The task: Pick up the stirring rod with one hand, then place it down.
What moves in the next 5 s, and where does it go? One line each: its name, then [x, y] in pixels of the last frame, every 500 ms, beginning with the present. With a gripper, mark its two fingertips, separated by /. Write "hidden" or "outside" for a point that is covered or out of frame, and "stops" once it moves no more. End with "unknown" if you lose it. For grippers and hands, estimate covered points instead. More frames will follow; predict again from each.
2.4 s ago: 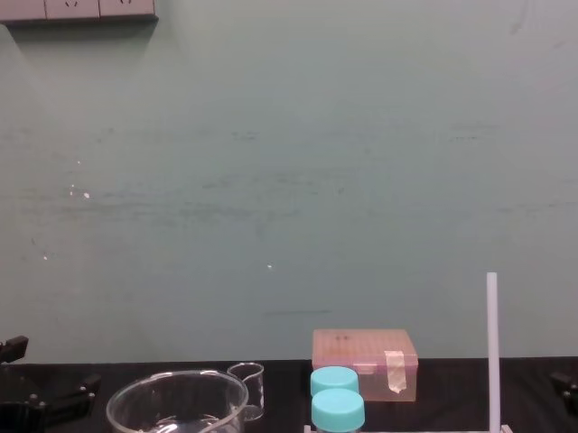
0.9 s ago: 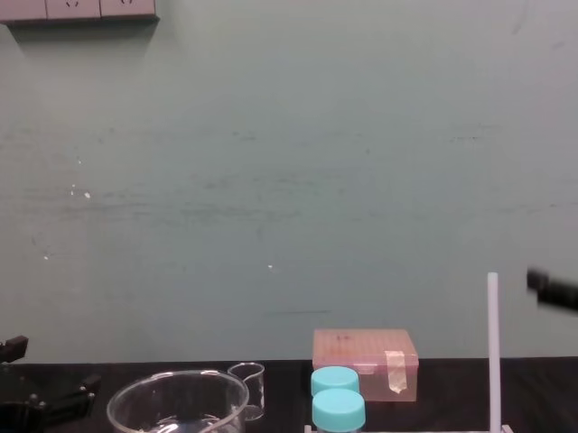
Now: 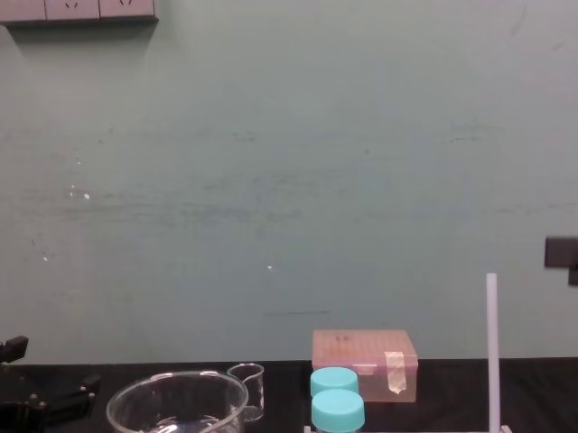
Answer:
white stirring rod: [494, 397] [494, 397] [494, 397] [494, 397] [494, 397] [494, 397] [492, 397] [496, 351] [492, 302] [471, 266] [450, 231]
right black gripper: [547, 253]/[576, 241] [490, 317]/[506, 312] [461, 336]/[470, 331] [456, 338]/[464, 333] [456, 343]/[464, 339] [461, 344]/[466, 342] [470, 345]/[473, 343] [478, 294]/[481, 292] [474, 243]/[477, 241] [454, 211]/[457, 209] [433, 180]/[436, 178]

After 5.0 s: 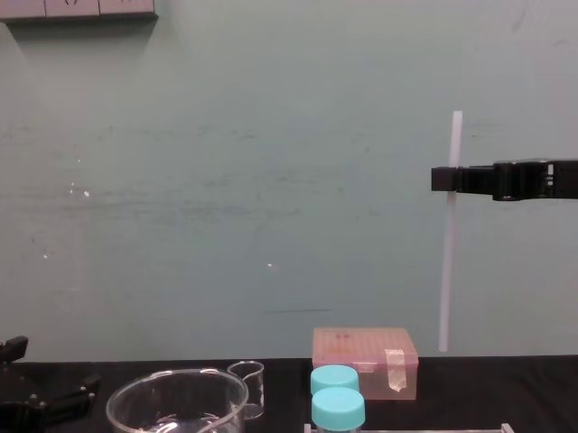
white stirring rod: [450, 231] [450, 232] [450, 232] [450, 232] [450, 232] [450, 232] [469, 223] [493, 213] [516, 202] [539, 268] [543, 319]
right black gripper: [433, 180]/[436, 178] [433, 180]/[435, 178] [433, 180]/[435, 178] [433, 180]/[435, 178] [433, 180]/[435, 178] [433, 180]/[435, 178] [453, 168]/[455, 166] [478, 154]/[480, 152] [503, 139]/[505, 137] [521, 202]/[522, 199] [523, 252]/[522, 248]

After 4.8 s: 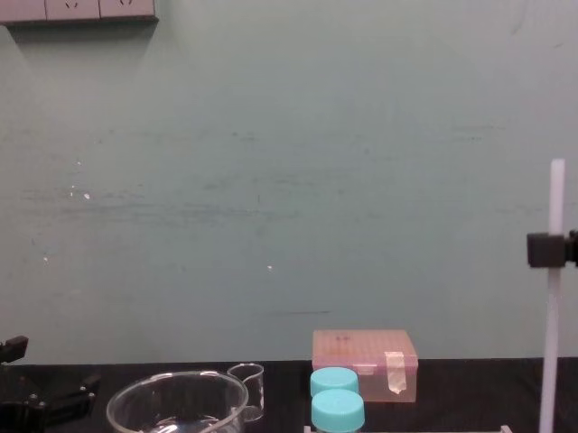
white stirring rod: [552, 318] [529, 319] [516, 335] [512, 369] [512, 391] [512, 409] [513, 415] [510, 411] [506, 409] [499, 411] [480, 425]
right black gripper: [531, 252]/[530, 247] [511, 253]/[510, 249] [499, 268]/[499, 263] [493, 305]/[492, 299] [492, 332]/[491, 324] [491, 356]/[491, 347] [490, 369]/[488, 355] [485, 376]/[485, 351] [485, 381]/[485, 345] [486, 353]/[488, 316] [483, 217]/[502, 198]

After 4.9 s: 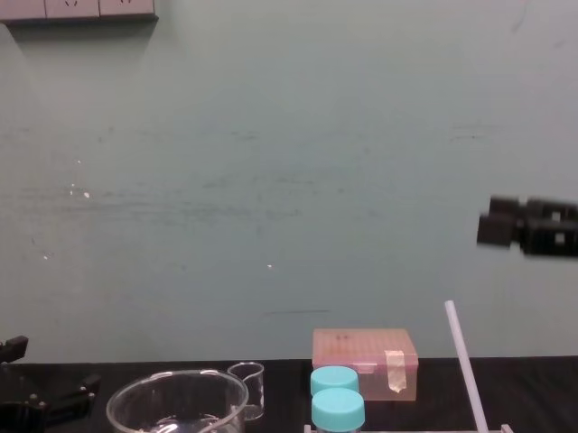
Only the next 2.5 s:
right black gripper: [480, 229]/[493, 209] [491, 170]/[538, 155] [492, 233]/[551, 218] [491, 249]/[550, 236] [490, 265]/[549, 254] [490, 281]/[548, 272]

